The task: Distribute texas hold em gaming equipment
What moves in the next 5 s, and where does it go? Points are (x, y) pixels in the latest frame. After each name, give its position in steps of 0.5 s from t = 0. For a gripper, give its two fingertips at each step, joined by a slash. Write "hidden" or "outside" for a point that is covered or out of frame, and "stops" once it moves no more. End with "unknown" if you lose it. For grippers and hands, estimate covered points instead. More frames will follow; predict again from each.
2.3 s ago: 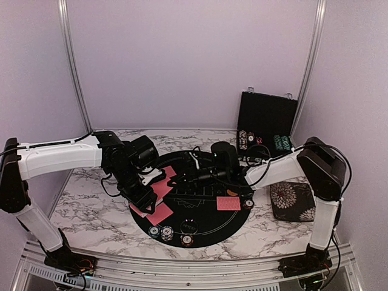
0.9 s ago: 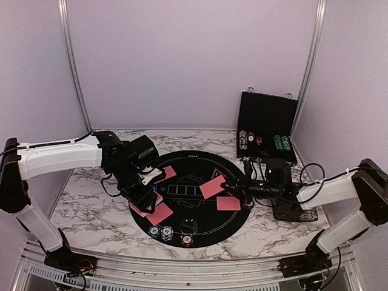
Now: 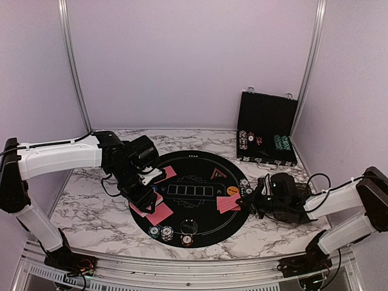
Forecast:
right gripper: (236, 201)/(236, 202) (235, 201)/(235, 202) (236, 201)/(236, 203) (236, 198)/(237, 200) (237, 194)/(237, 196) (237, 192)/(238, 195) (238, 191)/(239, 197) (231, 186)/(231, 194) (213, 184)/(214, 193) (199, 186)/(200, 194) (188, 186)/(189, 194)

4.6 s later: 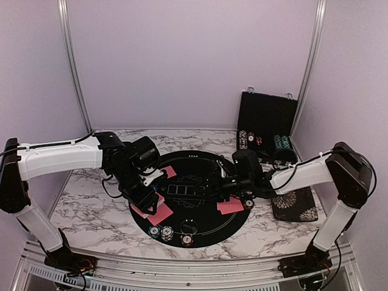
red-backed playing card: (149, 203) (149, 203) (149, 203) (150, 203) (150, 203) (151, 201) (153, 199) (154, 198) (155, 196) (156, 196) (158, 195)
right gripper: (197, 186)/(198, 194) (185, 186)/(186, 195) (174, 187)/(175, 195) (163, 188)/(165, 196) (157, 190)/(158, 196) (157, 191)/(158, 195) (158, 191)/(159, 194) (159, 192)/(160, 193) (161, 192)/(161, 193) (162, 190)/(163, 192) (165, 189)/(165, 191)

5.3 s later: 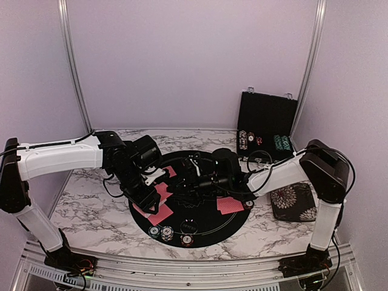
red-backed playing card: (159, 195) (159, 195) (160, 195) (161, 194) (166, 192) (170, 189) (176, 189) (180, 192) (174, 199) (166, 207) (164, 210)
right gripper: (166, 189)/(167, 191) (167, 189)/(168, 191) (168, 190)/(169, 191) (170, 189)/(171, 191) (175, 186)/(175, 188) (180, 183)/(181, 185) (187, 183)/(187, 185) (190, 186)/(191, 187) (183, 193)/(183, 194) (174, 200)/(175, 202) (172, 203)/(173, 205)

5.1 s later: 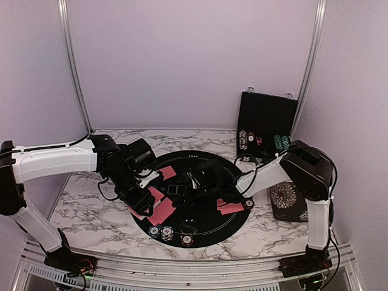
red-backed spades playing card: (150, 199) (150, 199) (150, 199) (150, 199) (151, 199) (151, 198) (151, 198) (151, 198) (151, 198) (153, 197) (159, 192)
right gripper: (172, 204)/(173, 206) (168, 199)/(173, 208) (170, 194)/(175, 203) (173, 189)/(178, 199) (172, 185)/(174, 194) (164, 189)/(165, 197) (161, 190)/(163, 199) (160, 191)/(162, 199) (161, 193)/(162, 198) (163, 191)/(164, 194) (171, 186)/(172, 188)

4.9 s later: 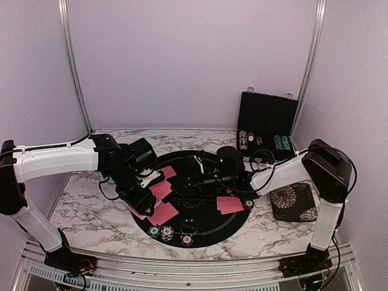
red-backed card deck: (145, 206) (145, 206) (145, 206) (141, 204) (137, 203) stops
red-backed spades playing card: (158, 193) (166, 189) (178, 185) (195, 174) (194, 166) (181, 170) (171, 181) hidden hidden (173, 189) (173, 189)
left gripper: (151, 214)/(149, 209) (151, 214)/(149, 209) (151, 214)/(149, 209) (146, 212)/(144, 207) (142, 211)/(141, 206) stops
right gripper: (170, 187)/(171, 189) (179, 184)/(179, 186) (191, 181)/(191, 183) (205, 171)/(206, 173) (201, 164)/(202, 166) (185, 170)/(187, 171) (174, 182)/(175, 183) (171, 189)/(173, 190) (169, 190)/(173, 192) (170, 189)/(177, 193) (175, 185)/(182, 184)

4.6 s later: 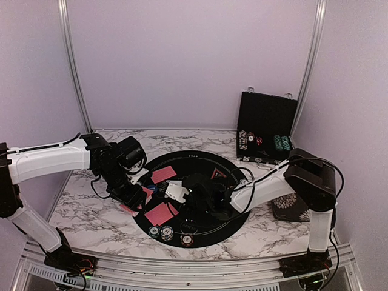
red-backed card deck: (136, 203) (136, 203) (136, 203) (140, 204) (142, 204) stops
left gripper: (141, 210)/(139, 205) (141, 210)/(139, 205) (141, 210)/(139, 205) (145, 211)/(144, 206) (148, 212)/(146, 207) (149, 212)/(147, 207) stops
right gripper: (170, 189)/(178, 193) (177, 184)/(184, 180) (186, 175)/(190, 180) (184, 177)/(186, 185) (177, 181)/(179, 190) (170, 185)/(172, 194) (162, 189)/(164, 198) (157, 190)/(159, 199) (154, 191)/(156, 198) (154, 192)/(155, 194) (154, 192)/(156, 194)

